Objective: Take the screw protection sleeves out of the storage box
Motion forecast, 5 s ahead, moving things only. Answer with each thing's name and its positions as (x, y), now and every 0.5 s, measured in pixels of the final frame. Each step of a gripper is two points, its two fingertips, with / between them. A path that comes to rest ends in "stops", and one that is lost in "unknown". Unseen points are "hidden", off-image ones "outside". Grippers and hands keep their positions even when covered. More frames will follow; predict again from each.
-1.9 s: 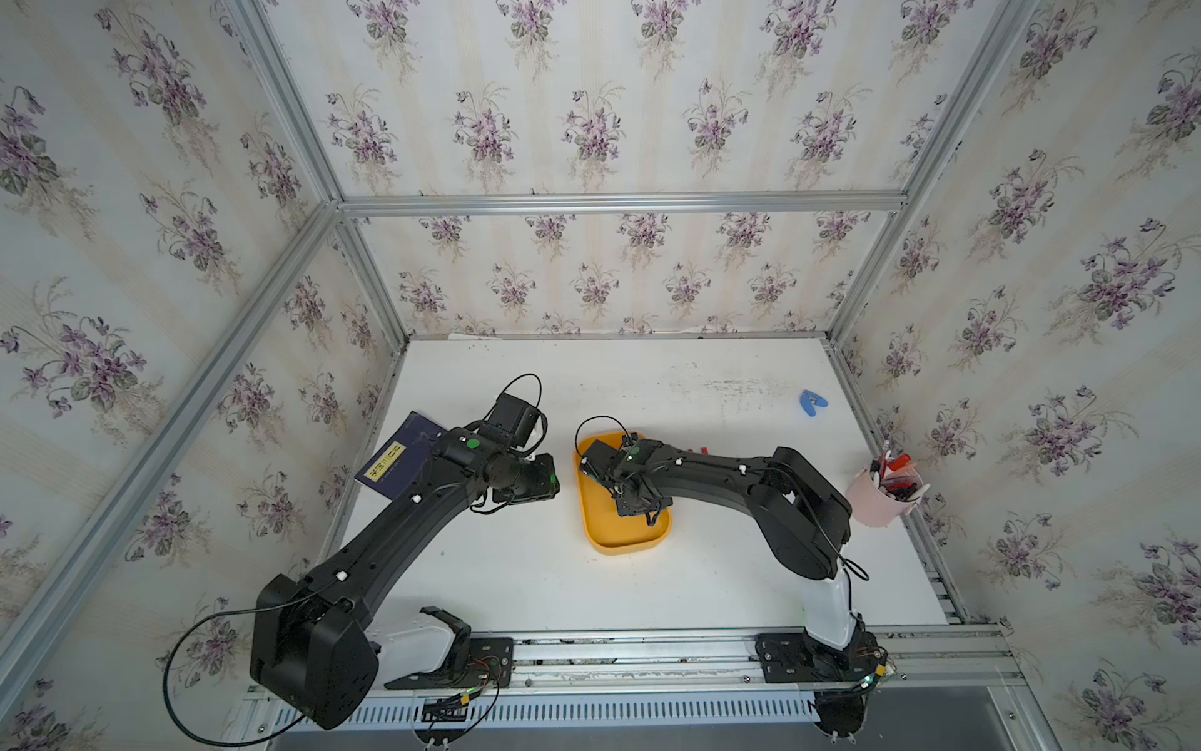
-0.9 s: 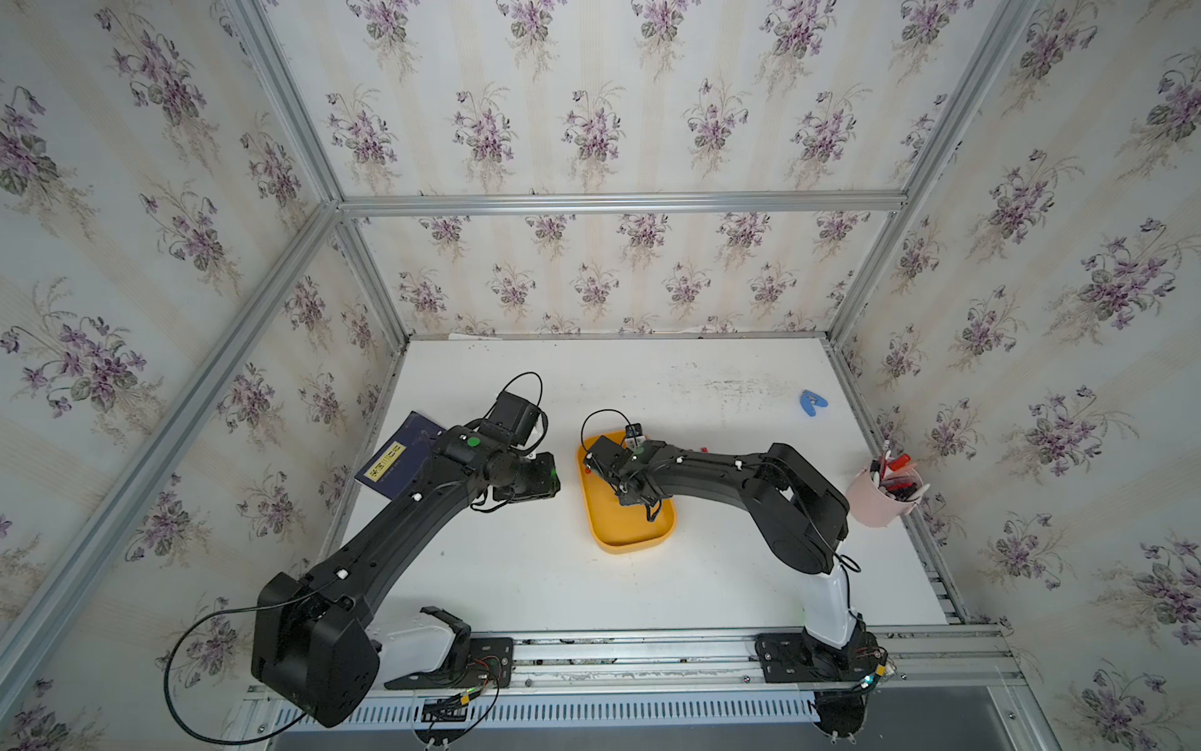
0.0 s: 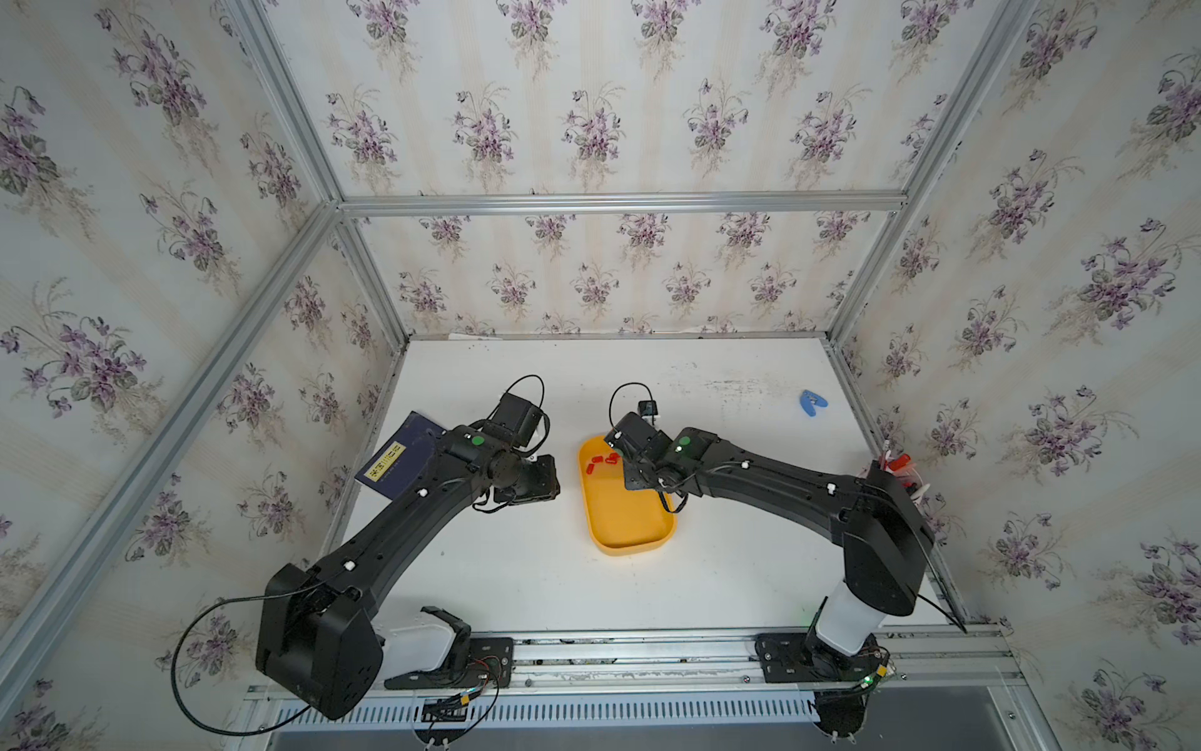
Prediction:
robot's left gripper: (540, 493)/(559, 490) (541, 497)/(560, 494) (544, 496)/(563, 493) (546, 493)/(565, 490) (547, 488)/(566, 485) (572, 476)/(592, 474) (624, 483)/(641, 479) (631, 481)/(647, 477) (626, 471)/(640, 470) stops
robot's right gripper: (643, 466)/(649, 465) (698, 443)/(704, 443) (715, 445)/(721, 445) (710, 441)/(716, 441) (706, 443)/(719, 443) (709, 413)/(724, 413) (709, 428)/(724, 429) (704, 444)/(718, 446) stops

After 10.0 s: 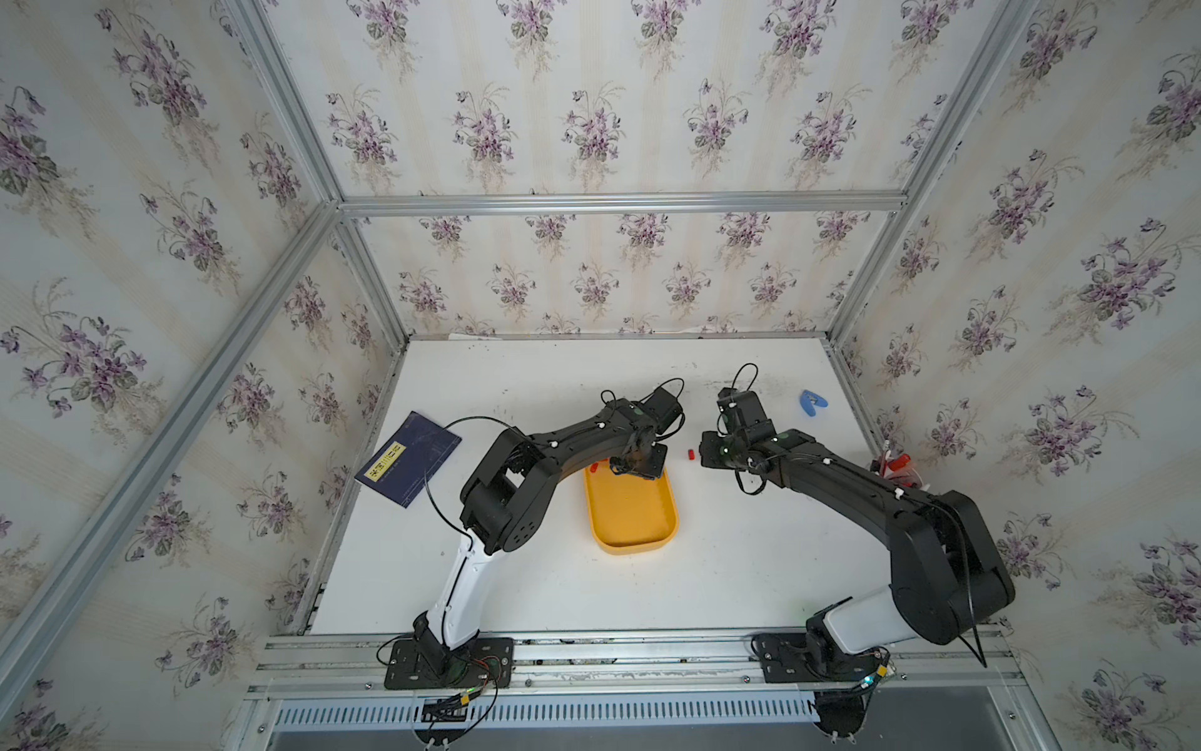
robot's left gripper: (635, 468)/(650, 472) (637, 471)/(652, 475) (639, 474)/(655, 477) (642, 472)/(650, 474) (639, 473)/(646, 475) (638, 468)/(652, 471) (643, 466)/(651, 469) (643, 462)/(649, 464) (625, 446)/(632, 447) (561, 456)/(568, 457) (549, 477)/(556, 478)

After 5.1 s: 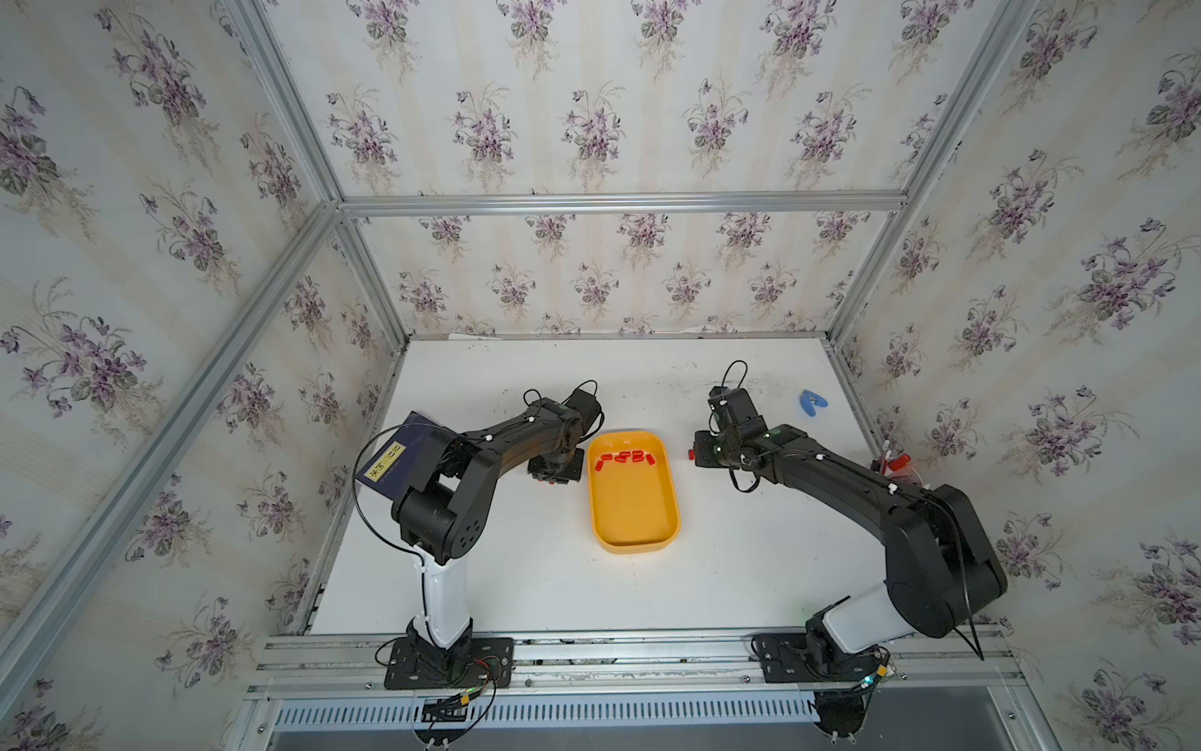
robot's left gripper: (549, 477)/(556, 478) (547, 474)/(556, 476) (548, 465)/(564, 467) (554, 455)/(571, 456) (555, 452)/(573, 453) (556, 452)/(573, 453) (556, 452)/(572, 453) (556, 452)/(572, 453) (570, 452)/(594, 455) (542, 472)/(573, 470) (539, 473)/(572, 471)
robot's right gripper: (695, 449)/(708, 449) (697, 451)/(710, 451) (700, 447)/(713, 448) (698, 446)/(709, 447) (700, 451)/(711, 451) (698, 453)/(709, 452) (696, 453)/(706, 452) (697, 437)/(708, 437) (661, 431)/(673, 430) (616, 460)/(626, 456) (614, 462)/(624, 457)

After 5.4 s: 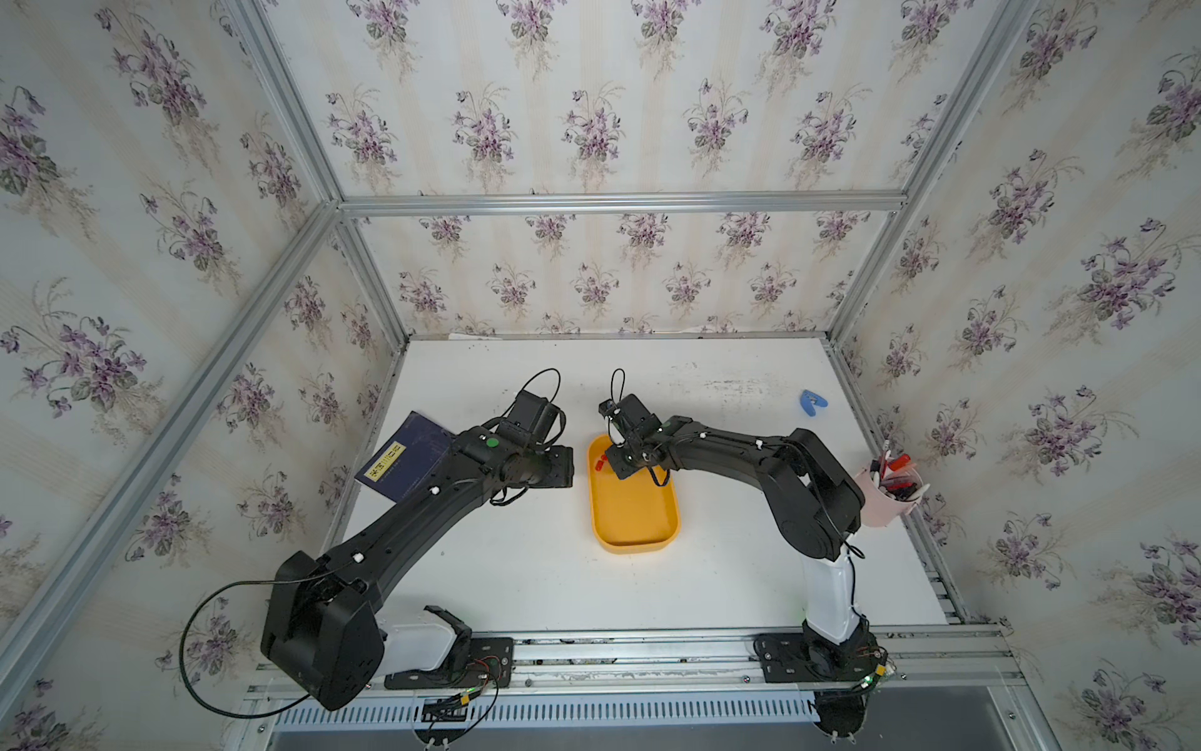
robot's left gripper: (540, 472)/(572, 471) (540, 471)/(573, 470) (540, 471)/(572, 470) (539, 472)/(571, 471) (539, 472)/(571, 472) (540, 474)/(571, 474) (540, 474)/(571, 474) (540, 474)/(571, 474) (542, 473)/(573, 473) (571, 472)/(601, 473) (605, 467)/(626, 464)
robot's right gripper: (615, 460)/(624, 454) (614, 459)/(622, 454) (618, 457)/(621, 455) (621, 447)/(625, 446) (685, 434)/(691, 433) (717, 444)/(723, 444) (719, 444)/(726, 443) (719, 441)/(728, 441) (723, 430)/(734, 430) (723, 418)/(733, 419) (715, 428)/(724, 429)

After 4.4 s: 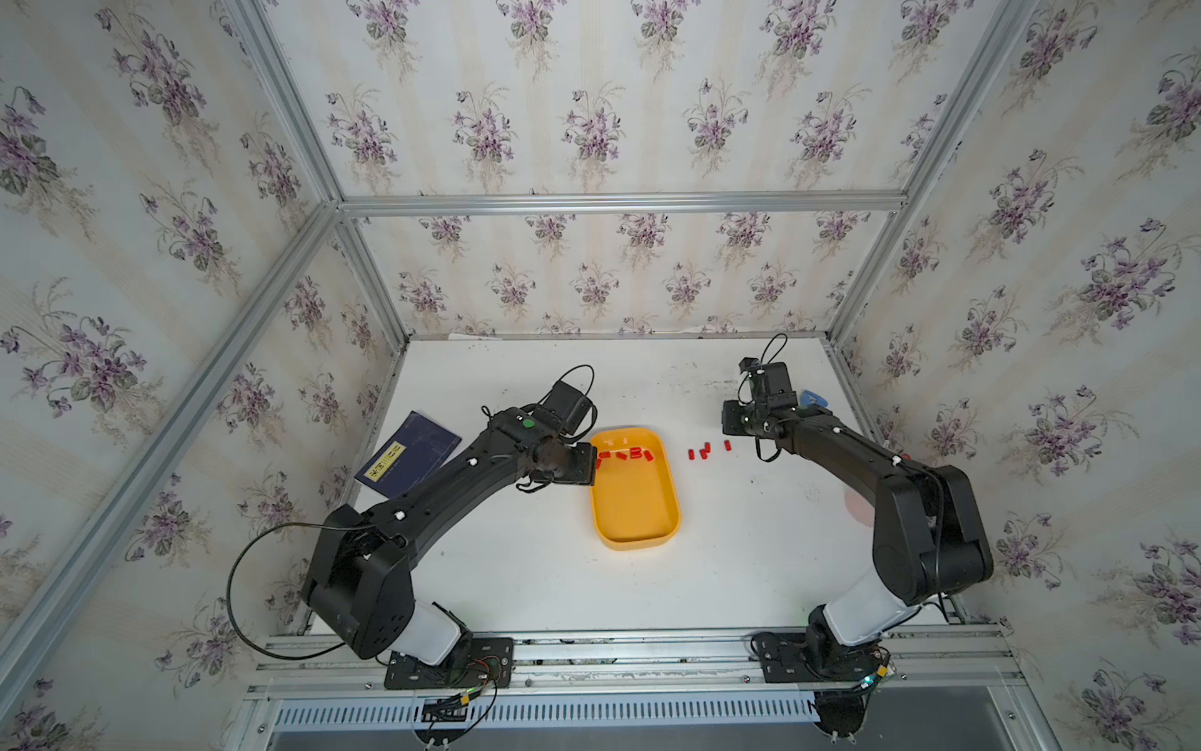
robot's left gripper: (562, 473)/(593, 474) (602, 467)/(624, 465) (612, 459)/(632, 452) (608, 465)/(628, 457) (617, 452)/(640, 445) (594, 462)/(619, 458) (584, 462)/(612, 458) (592, 457)/(620, 454) (608, 454)/(631, 457) (617, 454)/(635, 459) (609, 458)/(624, 463)
robot's right gripper: (724, 416)/(734, 417) (716, 427)/(726, 428) (710, 431)/(719, 432) (703, 433)/(712, 433) (671, 442)/(681, 443) (656, 467)/(666, 468) (660, 449)/(671, 450) (651, 448)/(662, 448) (671, 442)/(682, 443) (683, 442)/(694, 443) (686, 442)/(697, 443)

